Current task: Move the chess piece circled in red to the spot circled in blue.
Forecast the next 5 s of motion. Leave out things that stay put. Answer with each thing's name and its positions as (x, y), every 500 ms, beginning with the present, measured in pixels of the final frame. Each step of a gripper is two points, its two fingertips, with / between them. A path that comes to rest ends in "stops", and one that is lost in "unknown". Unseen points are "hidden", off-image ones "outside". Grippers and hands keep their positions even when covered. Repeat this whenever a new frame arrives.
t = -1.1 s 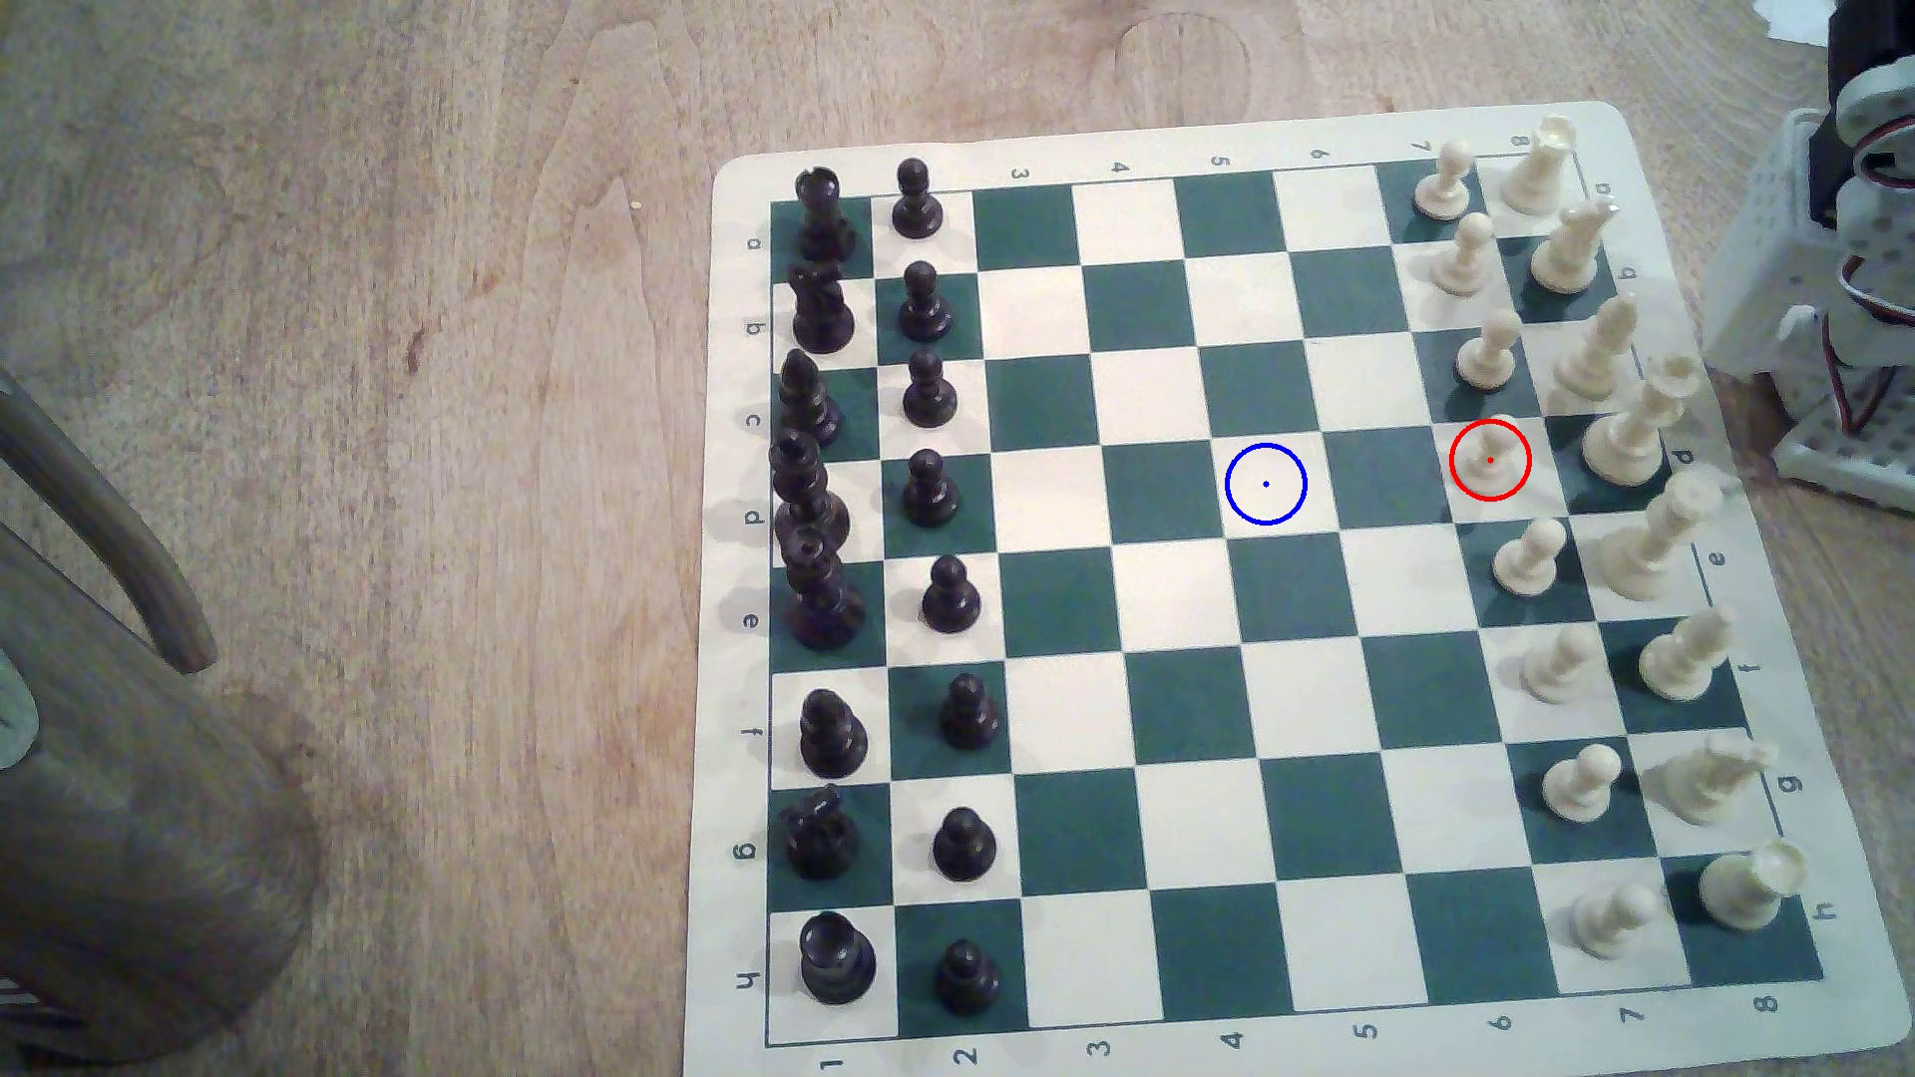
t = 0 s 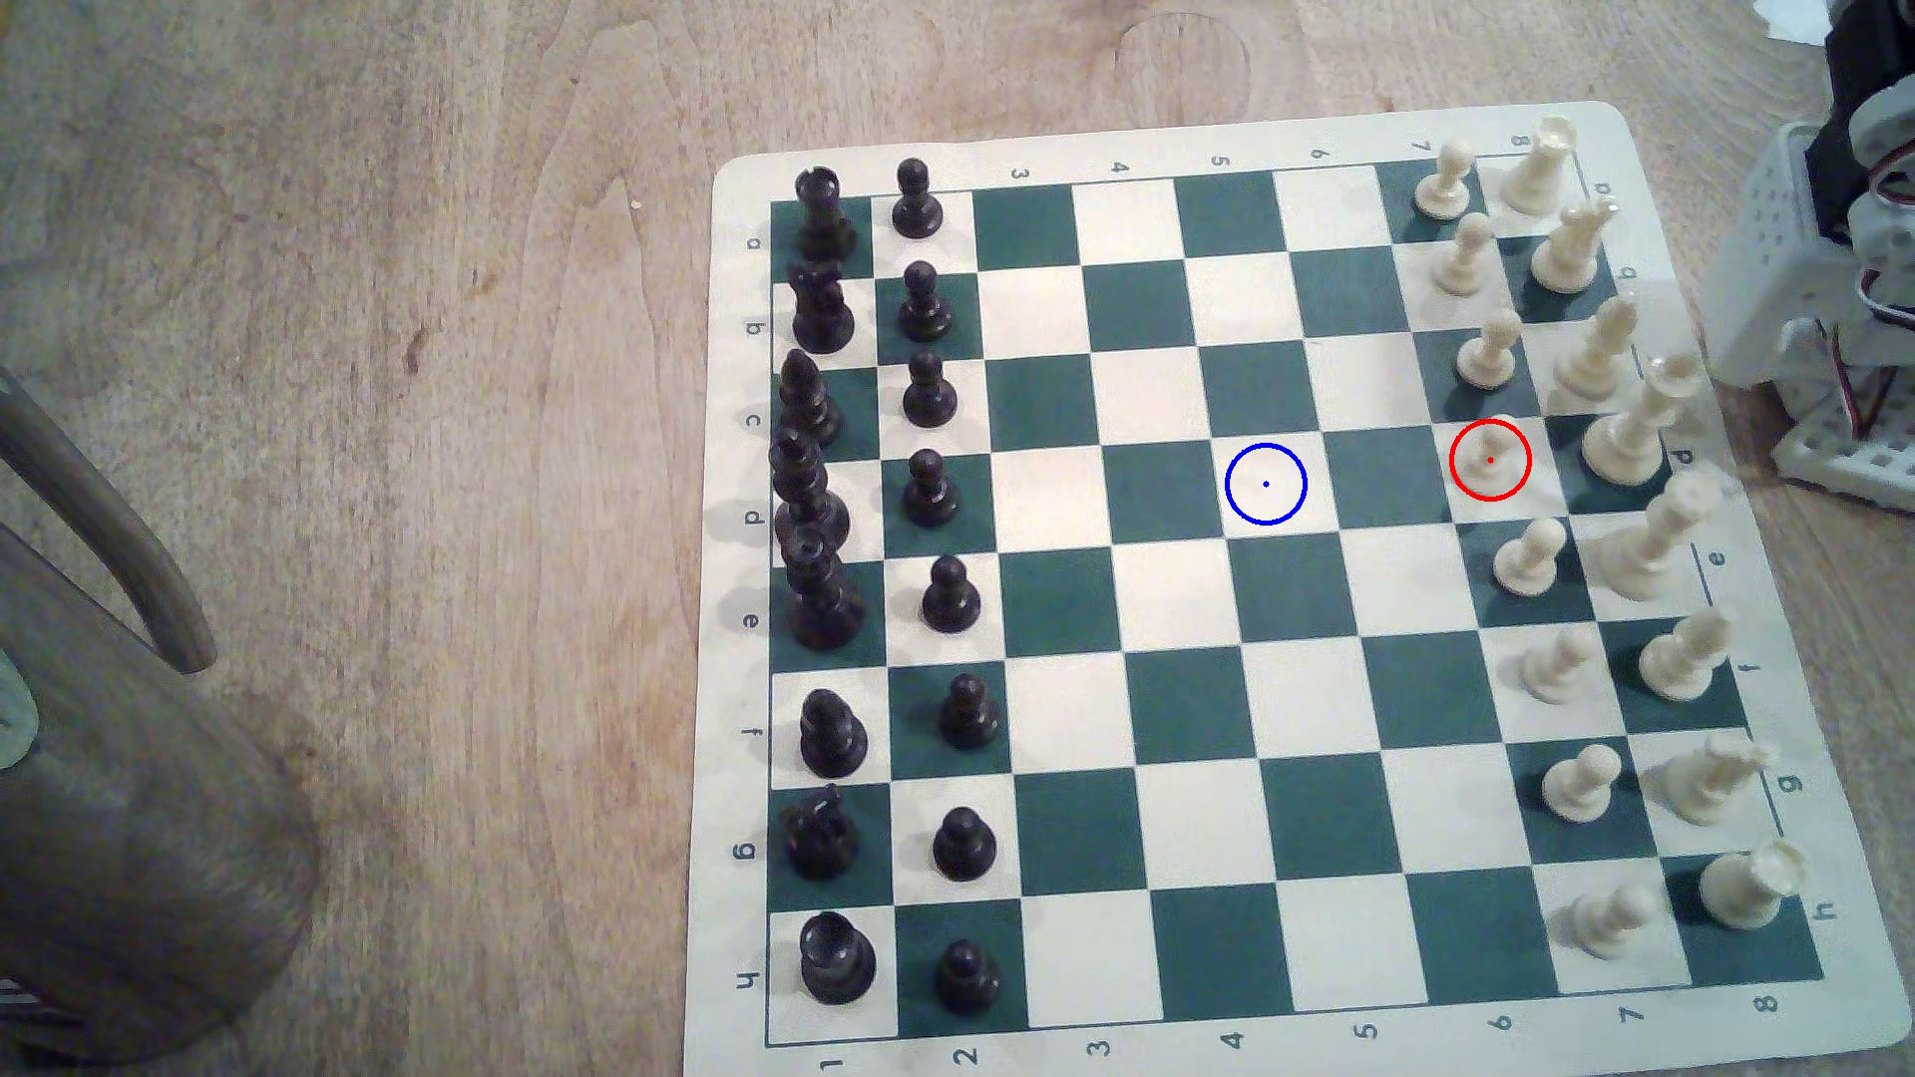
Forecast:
white pawn: (1493, 458) (1493, 458) (1493, 458) (1493, 458) (1493, 458) (1493, 458) (1493, 458) (1493, 458) (1495, 455) (1508, 424) (1448, 426)
gripper: outside outside (1412, 262)/(1406, 238) (1509, 388)/(1501, 332) (1516, 417)/(1511, 362) (1503, 440)/(1499, 386) (1497, 452)/(1493, 408) (1489, 464)/(1485, 423) (1492, 469)/(1488, 439) (1514, 462)/(1511, 445) (1528, 302)/(1526, 285)

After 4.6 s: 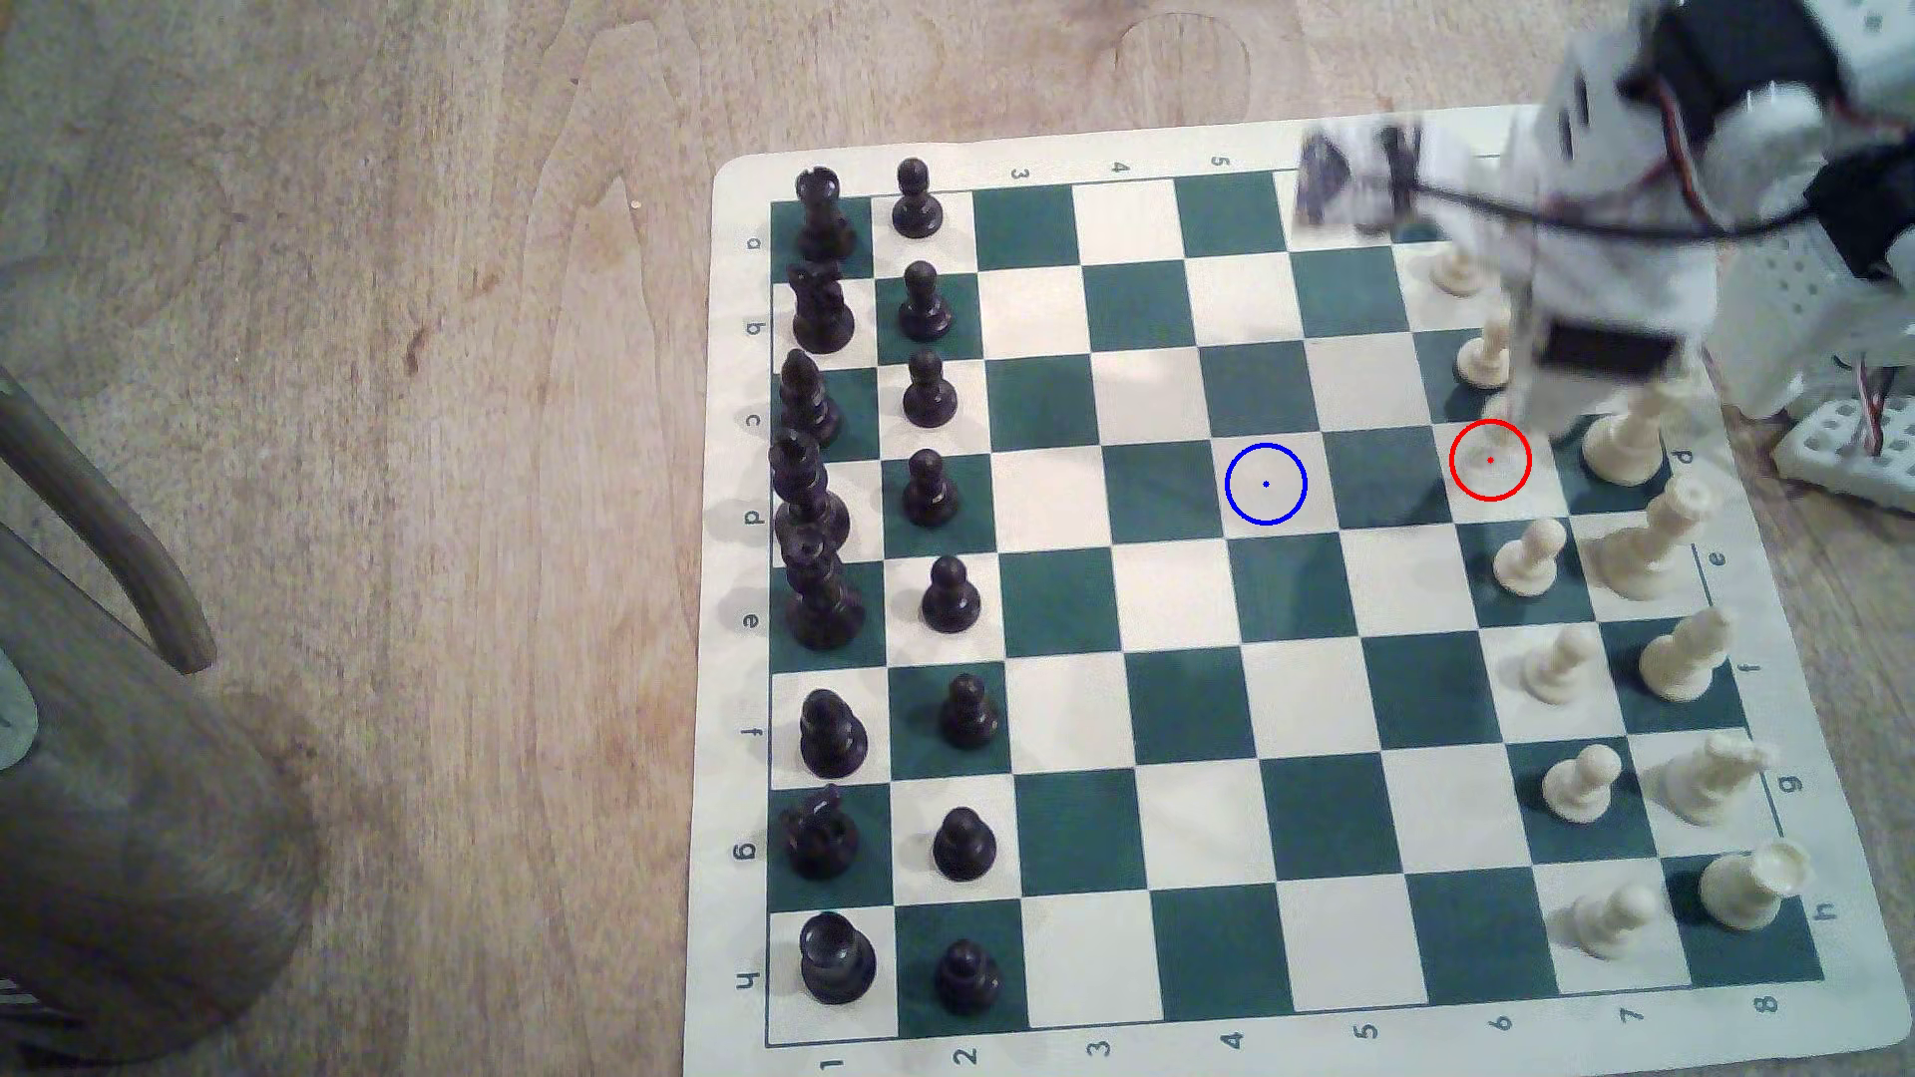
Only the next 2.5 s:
white pawn: (1511, 416) (1432, 429) (1353, 442) (1275, 455) (1273, 470) (1272, 479)
gripper: (1518, 426)/(1516, 409) (1491, 290)/(1489, 273) (1297, 383)/(1297, 366) (1289, 463)/(1289, 447) (1283, 490)/(1283, 474) (1284, 489)/(1284, 465)

